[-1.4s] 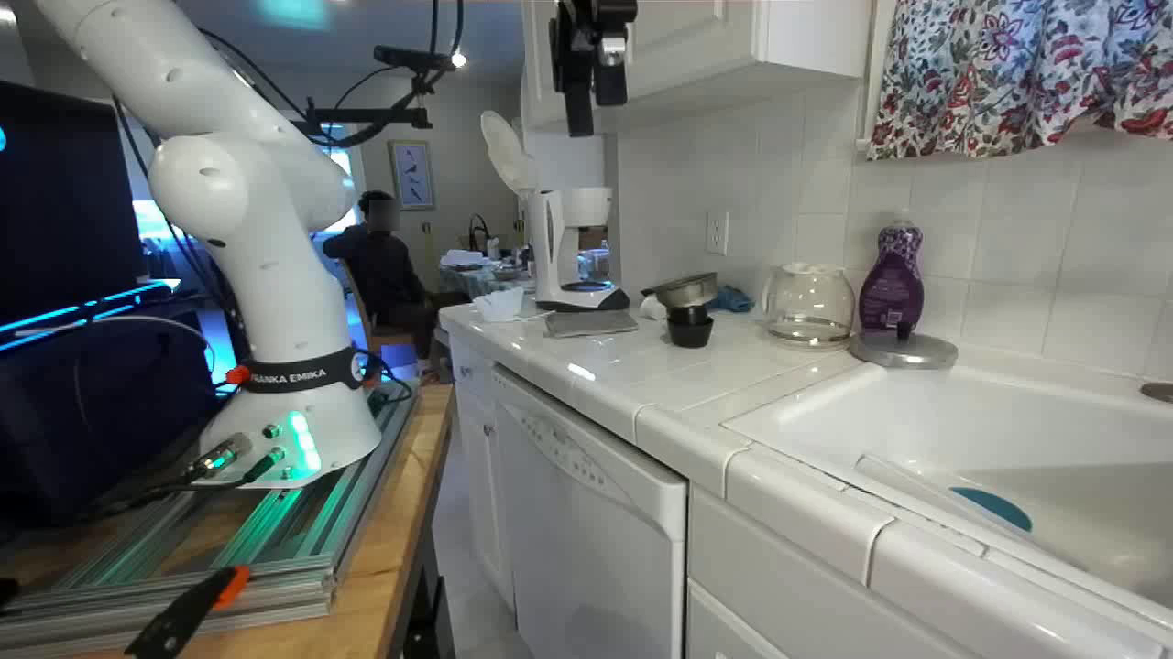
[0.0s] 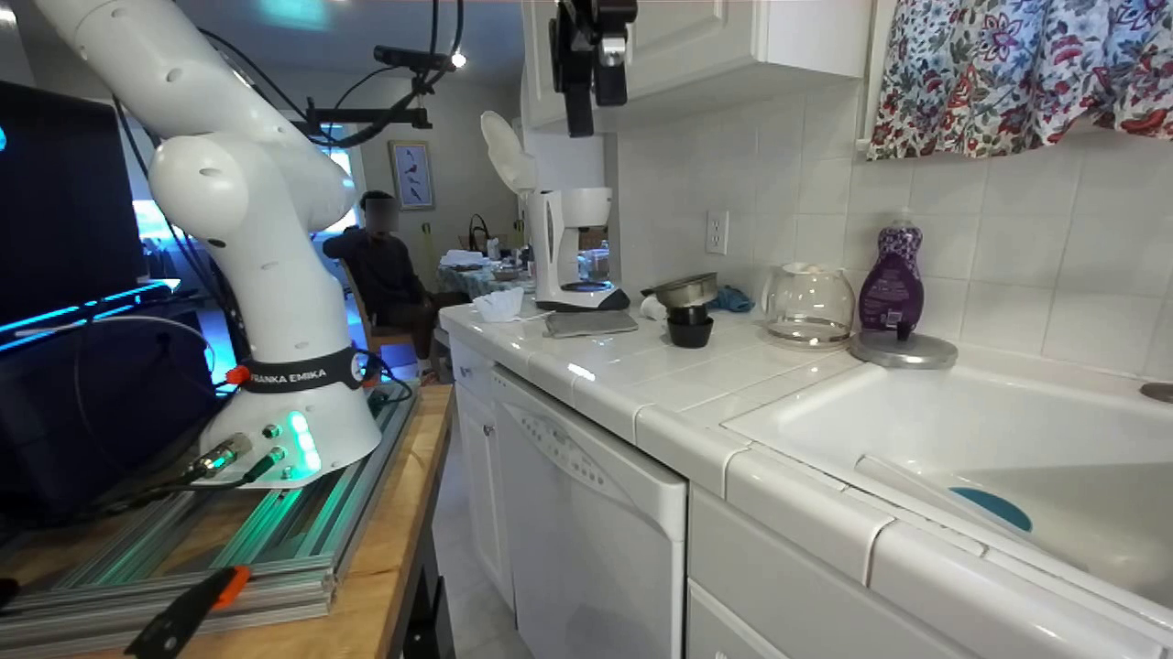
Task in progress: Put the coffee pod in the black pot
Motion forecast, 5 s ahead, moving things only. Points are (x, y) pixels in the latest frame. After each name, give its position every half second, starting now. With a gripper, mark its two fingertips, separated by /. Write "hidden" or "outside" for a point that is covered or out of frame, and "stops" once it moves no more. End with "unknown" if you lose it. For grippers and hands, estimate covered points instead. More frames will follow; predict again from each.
gripper: (610, 103)/(584, 135) (612, 103)/(584, 135) (671, 154)/(612, 172) (683, 206)/(618, 214) (669, 224)/(606, 229) (679, 234)/(618, 241) (674, 268)/(630, 275) (673, 280)/(639, 288) (675, 284)/(642, 291) (674, 294)/(649, 304) (662, 296)/(640, 306)

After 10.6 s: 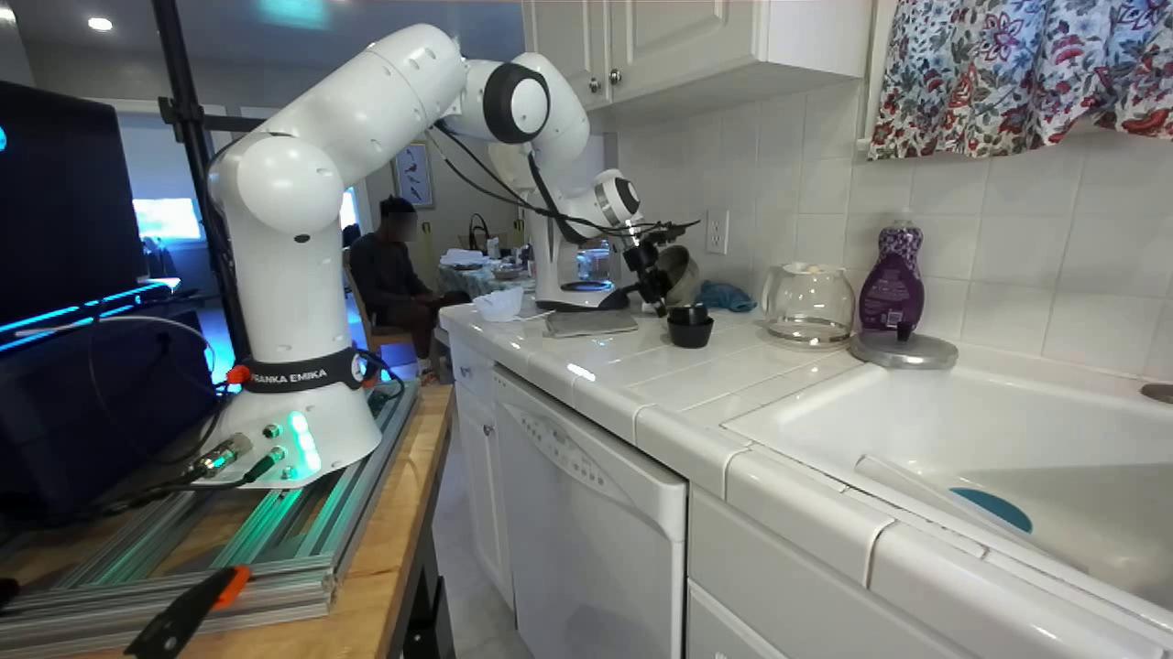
white coffee pod: (656, 306) (656, 306) (656, 306) (656, 304) (650, 300) (638, 297) (623, 293) (630, 291) (645, 291) (671, 266) (673, 271)
gripper: (670, 310)/(665, 314) (670, 306)/(661, 313) (660, 301)/(645, 310) (658, 304)/(648, 310) (661, 295)/(649, 301) (652, 298)/(632, 304) (635, 290)/(614, 298) (640, 289)/(618, 297) (661, 287)/(639, 295) (689, 256)/(669, 265) (688, 264)/(670, 272)

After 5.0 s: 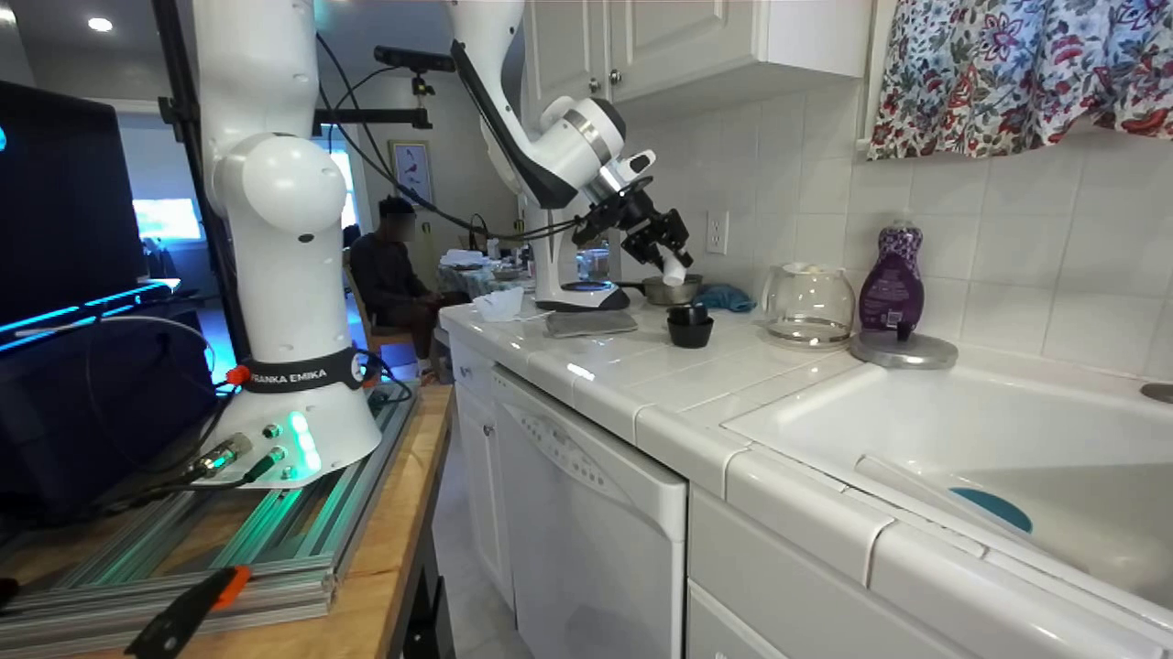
white coffee pod: (673, 271) (680, 268) (685, 273) (684, 286) (687, 292) stops
gripper: (688, 264)/(670, 272) (696, 259)/(678, 268) (701, 265)/(684, 274) (697, 279)/(680, 288) (699, 294)/(682, 303) (704, 298)/(686, 307) (706, 301)/(688, 309) (707, 292)/(677, 306) (700, 272)/(670, 287) (654, 310)/(623, 320) (626, 332)/(601, 327)

